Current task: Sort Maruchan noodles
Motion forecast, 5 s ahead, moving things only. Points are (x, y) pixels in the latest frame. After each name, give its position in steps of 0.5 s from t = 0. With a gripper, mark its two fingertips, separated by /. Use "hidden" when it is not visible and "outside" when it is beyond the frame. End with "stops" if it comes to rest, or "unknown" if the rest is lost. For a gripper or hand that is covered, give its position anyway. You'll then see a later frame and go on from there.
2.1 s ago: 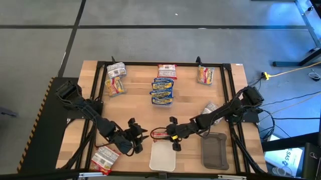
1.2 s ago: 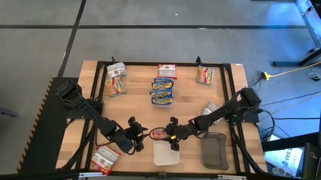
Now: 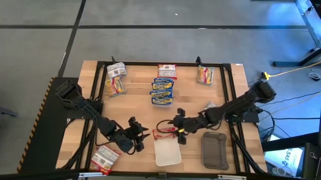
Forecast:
red Maruchan noodle packet: (106, 157) (106, 157) (106, 157) (106, 157) (106, 156) (107, 148) (108, 140) (108, 132) (104, 130) stops
red Maruchan noodle packet: (105, 163) hidden hidden hidden hidden hidden hidden (108, 139) stops
robot's left gripper: (149, 130)/(150, 134) (136, 149)/(138, 153) (117, 168)/(120, 170) (108, 175)/(112, 177) (105, 175)/(109, 177) (100, 167)/(104, 169) (107, 139)/(111, 141) (109, 125)/(113, 127) (112, 123)/(118, 128) (110, 123)/(117, 127) (103, 123)/(109, 128)

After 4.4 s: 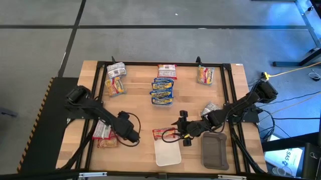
red Maruchan noodle packet: (104, 130) (103, 131) (102, 131) (109, 130) (122, 128) (137, 126) (153, 124) (161, 123) (164, 122) stops
robot's left gripper: (109, 122)/(116, 126) (105, 123)/(110, 127) (104, 124)/(107, 127) (106, 121)/(109, 124) (123, 124)/(125, 127) (140, 123)/(141, 128) (153, 122)/(153, 127) (156, 119)/(156, 125) (157, 118)/(157, 123) (157, 116)/(157, 121) (157, 118)/(157, 125)
robot's right gripper: (172, 134)/(172, 126) (173, 133)/(173, 126) (173, 133)/(173, 126) (174, 133)/(174, 126) (185, 131)/(184, 123) (181, 127)/(179, 119) (170, 129)/(168, 121) (168, 127)/(166, 115) (167, 126)/(165, 117) (166, 123)/(166, 119) (166, 123)/(165, 120)

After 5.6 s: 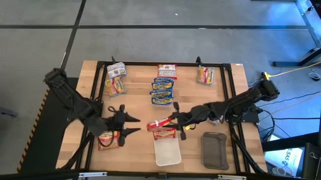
red Maruchan noodle packet: (160, 125) (159, 129) (164, 130) (163, 126) (160, 122) (157, 121) (153, 124) (153, 121) (155, 118) (156, 120) (159, 125)
robot's left gripper: (141, 122)/(141, 129) (137, 131)/(138, 137) (145, 121)/(147, 130) (158, 118)/(159, 128) (160, 116)/(161, 125) (160, 120)/(160, 124) (155, 124)/(155, 129) (152, 119)/(152, 124) (154, 117)/(154, 122) stops
robot's right gripper: (163, 126)/(162, 123) (164, 131)/(163, 127) (171, 128)/(171, 125) (168, 124)/(168, 121) (164, 124)/(164, 120) (165, 125)/(164, 119) (181, 122)/(179, 112) (176, 124)/(173, 114) (163, 119)/(162, 109) (156, 124)/(154, 113) (154, 120)/(154, 116)

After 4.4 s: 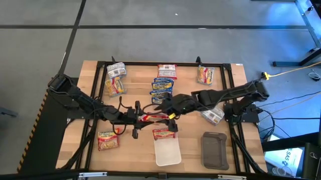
red Maruchan noodle packet: (155, 118) (158, 124) (161, 130) (165, 137) (166, 140) (166, 139) (165, 137) (165, 135) stops
robot's left gripper: (154, 117)/(154, 122) (154, 117)/(154, 122) (149, 115)/(149, 121) (142, 121)/(142, 127) (142, 119)/(142, 126) (142, 119)/(142, 125) (142, 119)/(142, 125) (142, 119)/(142, 125) (142, 119)/(142, 125) (143, 119)/(143, 125) (148, 123)/(149, 129)
robot's right gripper: (156, 123)/(155, 112) (155, 121)/(154, 115) (158, 119)/(157, 116) (169, 140)/(168, 137) (167, 142)/(166, 139) (166, 140)/(165, 137) (165, 140)/(165, 134) (162, 138)/(161, 128) (161, 131)/(161, 123) (163, 134)/(162, 125) (171, 135)/(169, 126)

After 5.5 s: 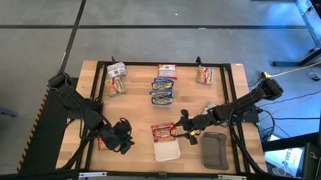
white plastic tray: (166, 145) (166, 145) (168, 142) (165, 130) stops
red Maruchan noodle packet: (163, 129) (163, 129) (165, 126) (164, 116) stops
red Maruchan noodle packet: (165, 134) (165, 134) (167, 132) (165, 122) stops
red Maruchan noodle packet: (108, 140) (108, 140) (108, 140) (108, 140) (108, 140) (109, 140) (114, 141) (129, 141) (135, 141) stops
robot's left gripper: (133, 138)/(135, 143) (152, 144)/(153, 150) (155, 137)/(157, 142) (149, 127)/(152, 132) (127, 143)/(130, 146) (107, 141)/(111, 144) (117, 147)/(120, 152) (134, 148)/(135, 153) (127, 143)/(129, 149) (118, 135)/(122, 138) (126, 139)/(129, 141)
robot's right gripper: (176, 136)/(174, 127) (183, 141)/(181, 133) (177, 141)/(176, 134) (176, 130)/(177, 123) (178, 132)/(178, 124) (178, 142)/(177, 133) (176, 152)/(174, 144) (172, 156)/(170, 147) (165, 157)/(163, 148) (152, 158)/(151, 149) (146, 156)/(145, 147)

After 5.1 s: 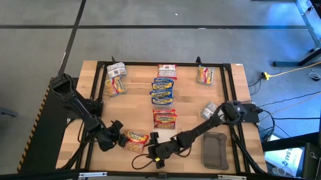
red Maruchan noodle packet: (135, 141) (136, 143) (137, 145) (138, 146) (141, 144) (143, 141) (144, 139) (144, 139) (145, 139) (149, 137) (162, 129)
robot's left gripper: (126, 138)/(129, 140) (128, 139)/(132, 143) (133, 143)/(134, 145) (133, 146)/(133, 146) (131, 150)/(131, 150) (138, 140)/(138, 140) (140, 140)/(140, 140) (138, 140)/(138, 140) (139, 140)/(139, 141) (136, 143)/(137, 147) (140, 142)/(140, 146)
robot's right gripper: (146, 155)/(144, 147) (146, 155)/(144, 146) (146, 155)/(144, 146) (147, 154)/(145, 146) (154, 151)/(153, 142) (146, 145)/(146, 135) (147, 143)/(149, 132) (145, 147)/(145, 136) (145, 143)/(144, 139) (152, 139)/(151, 136) (167, 128)/(167, 125)

